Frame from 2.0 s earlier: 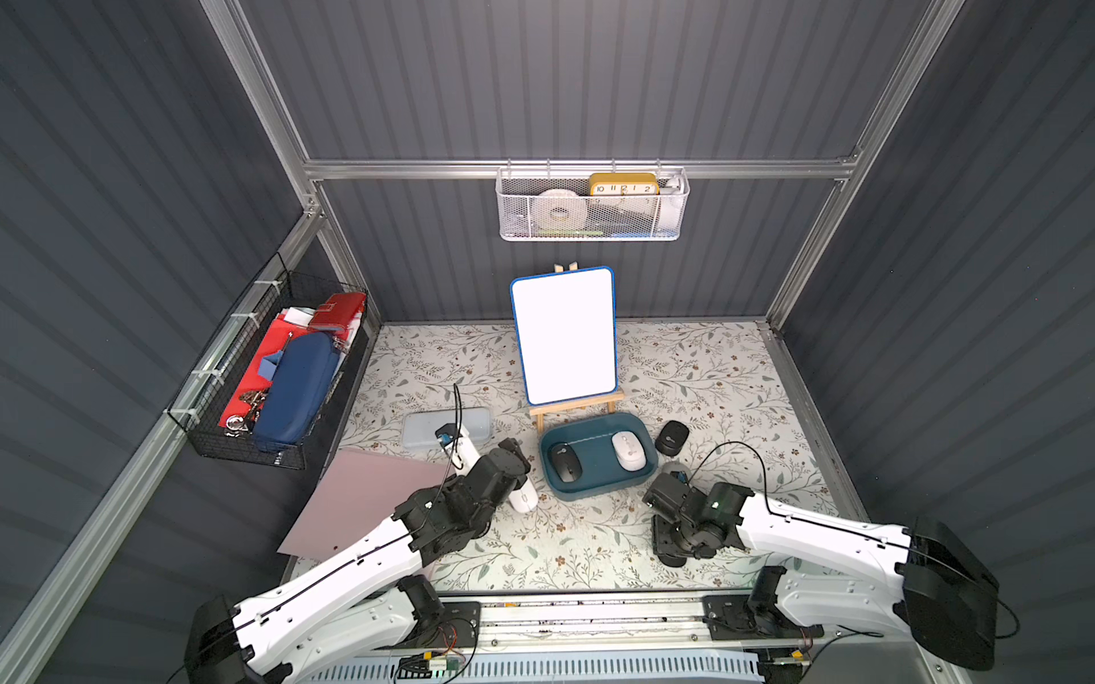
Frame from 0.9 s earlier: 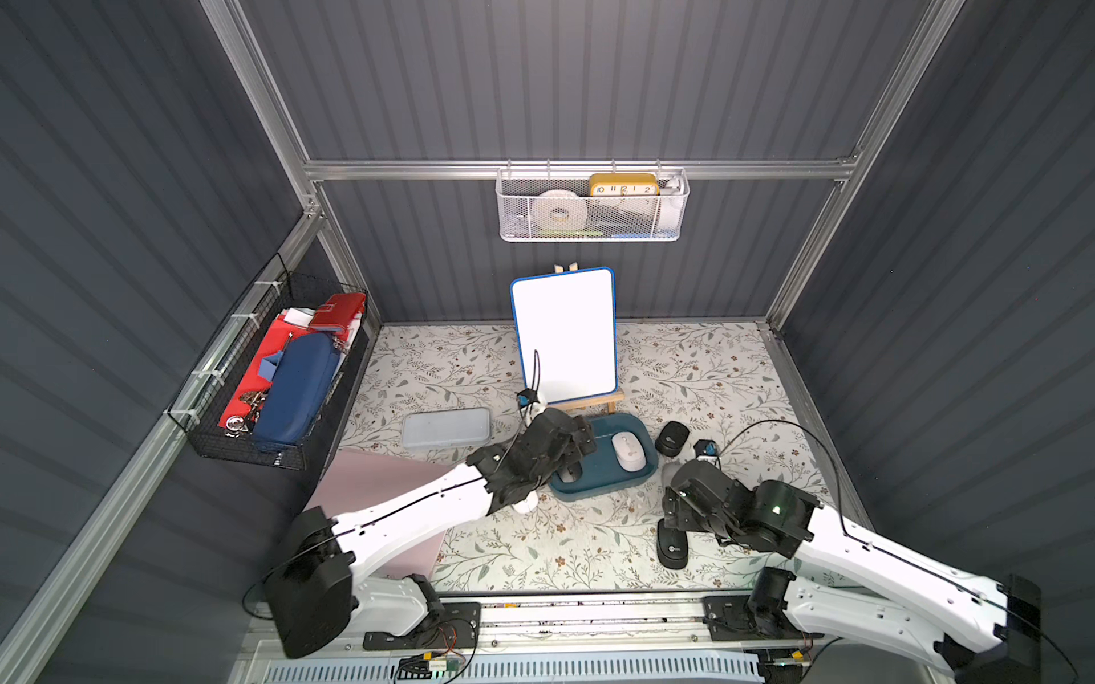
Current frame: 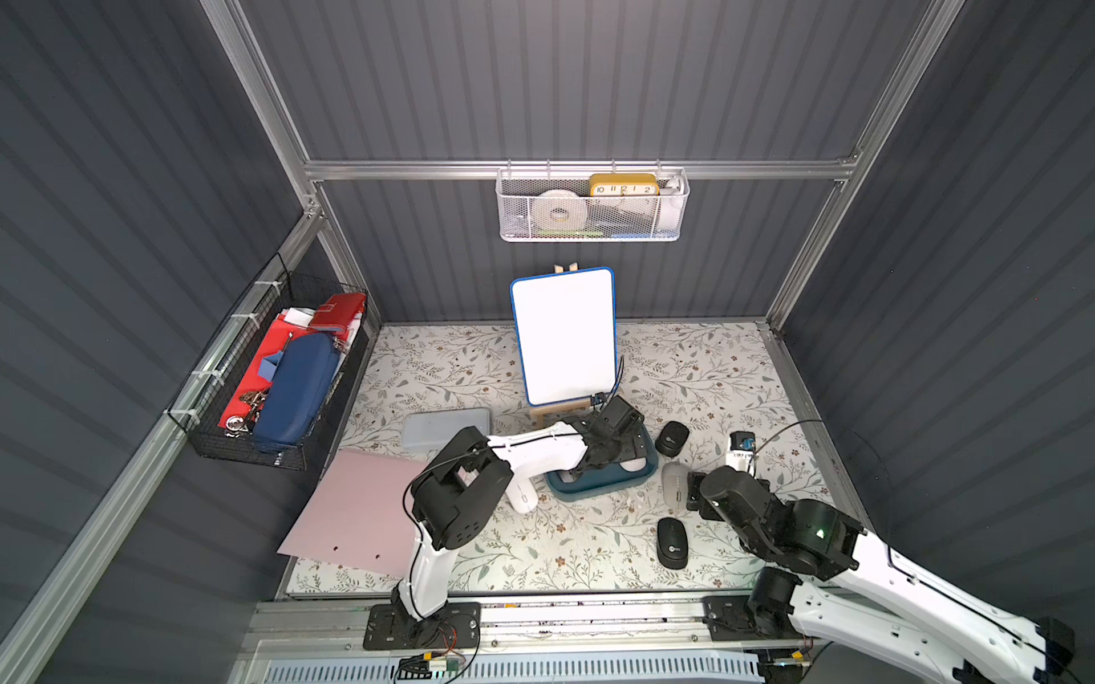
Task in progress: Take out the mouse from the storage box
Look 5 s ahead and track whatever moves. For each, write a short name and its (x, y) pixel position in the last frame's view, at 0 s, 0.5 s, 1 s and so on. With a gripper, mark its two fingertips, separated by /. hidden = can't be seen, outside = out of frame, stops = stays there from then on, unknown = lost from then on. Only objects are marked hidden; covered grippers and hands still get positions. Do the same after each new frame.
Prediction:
left gripper: (631, 434)/(637, 460) (640, 436)/(628, 458) (633, 441)/(613, 458) (636, 446)/(616, 465) (636, 446)/(616, 465) (632, 444)/(614, 463) (629, 454)/(612, 476) (628, 494)/(617, 517) (595, 530)/(581, 557) (579, 538)/(564, 565) (574, 530)/(563, 556)
right gripper: (691, 506)/(693, 477) (690, 508)/(691, 477) (688, 508)/(691, 477) (688, 508)/(690, 477) (687, 508)/(689, 477) (684, 508)/(687, 477) (679, 508)/(682, 477) (675, 508)/(679, 477) (672, 507)/(675, 475) (667, 504)/(672, 473) (664, 500)/(668, 470)

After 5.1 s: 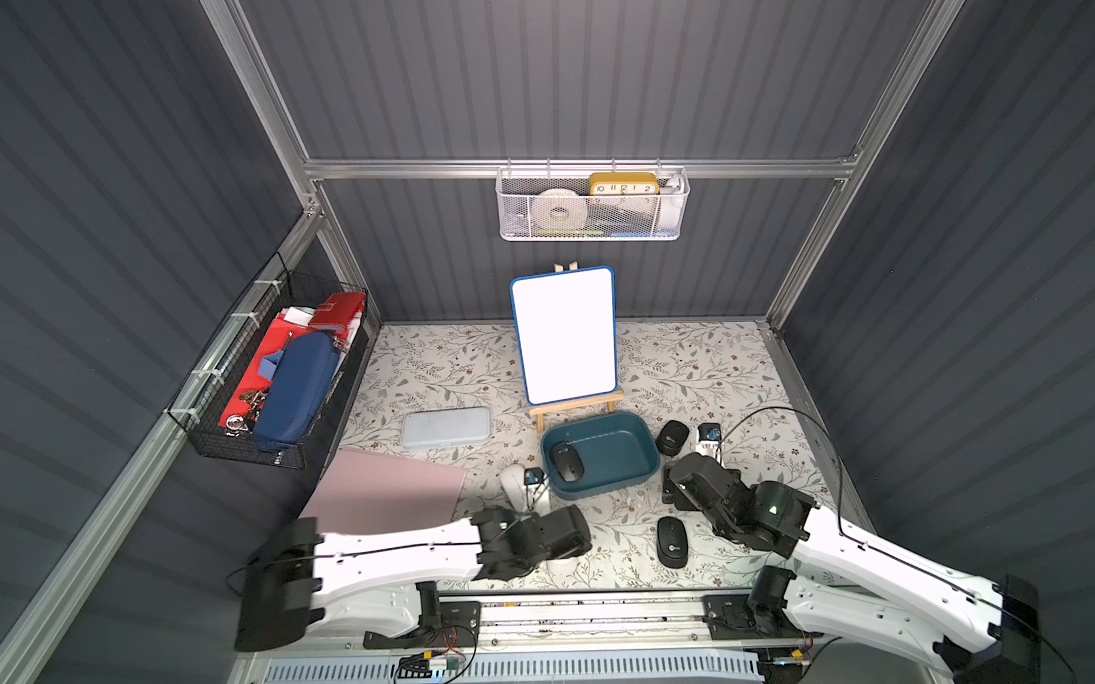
black computer mouse: (566, 462) (566, 462) (566, 462) (568, 460) (572, 458) (574, 458) (581, 456) (592, 451) hidden hidden hidden
left gripper: (573, 528)/(563, 554) (534, 474)/(546, 499) (504, 440)/(516, 466) stops
right gripper: (664, 499)/(667, 469) (619, 474)/(618, 439) (574, 478)/(563, 449) (565, 477)/(555, 449) (571, 475)/(559, 445) (573, 474)/(558, 447) (582, 474)/(567, 446) (597, 477)/(585, 448) (612, 514)/(604, 482) (616, 561)/(602, 531) (610, 582)/(602, 551)

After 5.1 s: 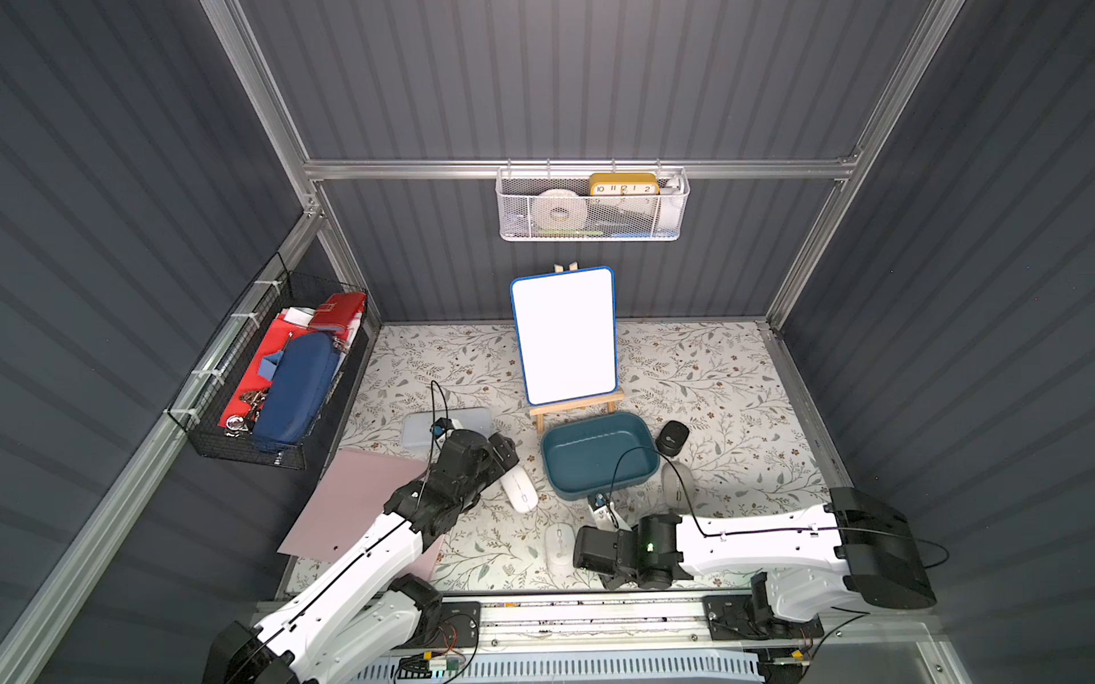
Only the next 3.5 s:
left gripper: (501, 438)/(517, 462) (501, 438)/(517, 462) (501, 438)/(517, 462) (486, 423)/(502, 449) (471, 402)/(487, 427) (460, 389)/(476, 409) (418, 397)/(437, 416) (427, 397)/(445, 417)
right gripper: (609, 585)/(602, 554) (603, 585)/(599, 555) (599, 579)/(598, 548) (618, 552)/(616, 520) (653, 506)/(651, 475) (693, 448)/(698, 420) (710, 430)/(717, 405) (704, 433)/(712, 410)

